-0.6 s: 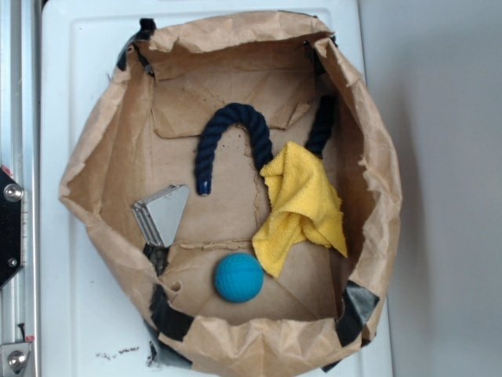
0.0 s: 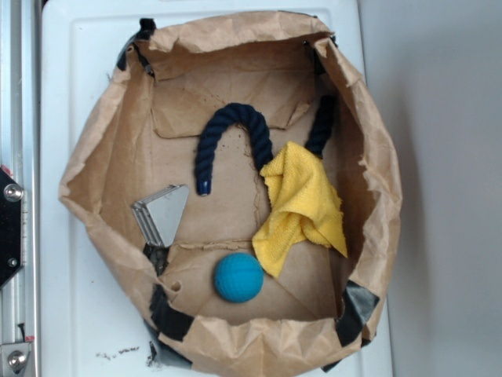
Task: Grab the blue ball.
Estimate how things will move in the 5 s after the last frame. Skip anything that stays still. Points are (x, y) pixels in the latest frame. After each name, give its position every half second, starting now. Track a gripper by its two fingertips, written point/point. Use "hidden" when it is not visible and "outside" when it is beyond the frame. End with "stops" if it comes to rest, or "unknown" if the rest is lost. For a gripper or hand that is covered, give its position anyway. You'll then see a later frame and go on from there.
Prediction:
gray metal bracket: (161, 214) (161, 214) (161, 214) hidden hidden hidden hidden hidden (175, 213) (178, 213) (180, 212)
robot gripper: outside outside (180, 226)/(222, 218) (182, 235)/(223, 228) (184, 251)/(225, 245) (186, 266)/(226, 261) (175, 273)/(216, 270) (172, 258)/(212, 253) (198, 240)/(235, 239) (229, 237)/(262, 245) (213, 253)/(249, 259)

